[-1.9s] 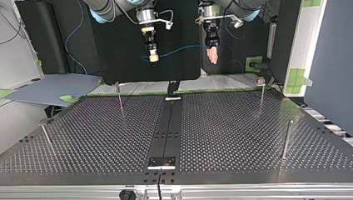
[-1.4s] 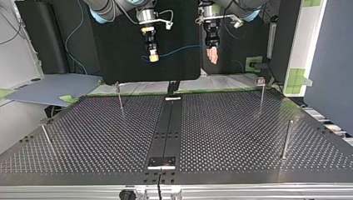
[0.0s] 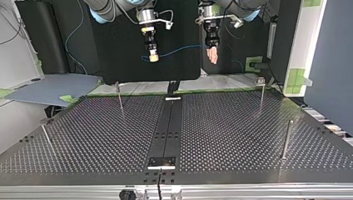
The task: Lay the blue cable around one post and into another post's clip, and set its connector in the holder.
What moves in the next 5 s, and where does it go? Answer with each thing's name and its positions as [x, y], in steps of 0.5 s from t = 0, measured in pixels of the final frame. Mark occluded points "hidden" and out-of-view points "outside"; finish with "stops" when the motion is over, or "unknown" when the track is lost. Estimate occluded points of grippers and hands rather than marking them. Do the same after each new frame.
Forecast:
blue cable: [194, 46] [194, 46] [194, 46] [194, 45] [193, 45] [193, 44] [192, 45] [190, 49] [191, 59] [193, 67] [199, 72]
robot's left gripper: [212, 54] [212, 54] [211, 53] [210, 53] [210, 53] [210, 52] [207, 49] [209, 55] [212, 68] [225, 74] [234, 78]
robot's right gripper: [154, 58] [154, 58] [153, 58] [153, 58] [153, 58] [153, 58] [150, 60] [146, 65] [146, 71] [146, 79] [153, 88]

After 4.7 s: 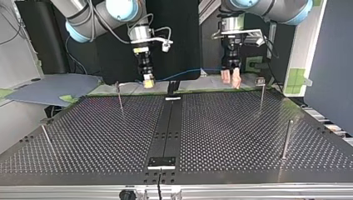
blue cable: [195, 70] [202, 74] [209, 78] [217, 84] [228, 93] [238, 100] [247, 107] [259, 112] [271, 116] [284, 119] [278, 123]
robot's left gripper: [230, 76] [234, 78] [237, 82] [247, 91] [264, 105] [279, 119] [293, 125] [314, 141] [336, 144] [351, 144] [338, 145]
robot's right gripper: [149, 83] [155, 90] [164, 95] [172, 100] [176, 104] [184, 109] [195, 111] [210, 111] [215, 116] [218, 121] [215, 126]

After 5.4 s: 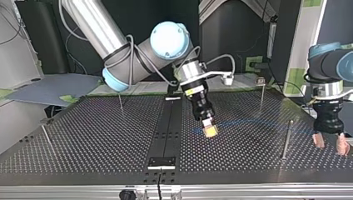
blue cable: [272, 125] [265, 130] [256, 133] [248, 138] [246, 133] [240, 129] [234, 124] [230, 120] [226, 116] [223, 113] [220, 112]
robot's left gripper: [329, 141] [314, 138] [304, 138] [300, 135] [298, 135] [296, 135] [294, 135] stops
robot's right gripper: [209, 128] [195, 134] [176, 136] [156, 129] [149, 122] [134, 114] [127, 98] [124, 83] [118, 75] [108, 69] [99, 62]

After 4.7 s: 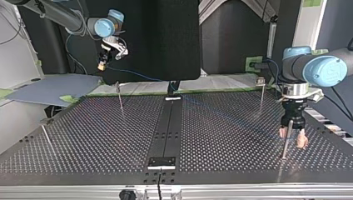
blue cable: [222, 112] [219, 112] [216, 112] [214, 113] [220, 116] [223, 117] [226, 119] [229, 120] [232, 120] stops
robot's left gripper: [292, 135] [292, 135] [291, 135] [292, 135] [292, 135] [291, 135] [287, 132] [288, 132] [287, 130] [289, 127] [290, 120]
robot's right gripper: [104, 66] [95, 63] [86, 69] [81, 73] [94, 73] [98, 77] [104, 79] [111, 78] [116, 77] [120, 76] [120, 76]

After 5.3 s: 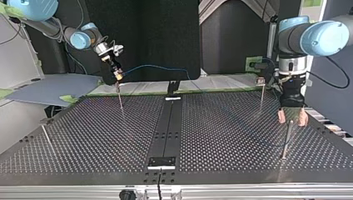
robot's left gripper: [291, 115] [289, 104] [311, 110] [306, 120] [316, 127] [319, 135] [309, 123] [302, 113] [297, 111] [293, 106] [294, 103]

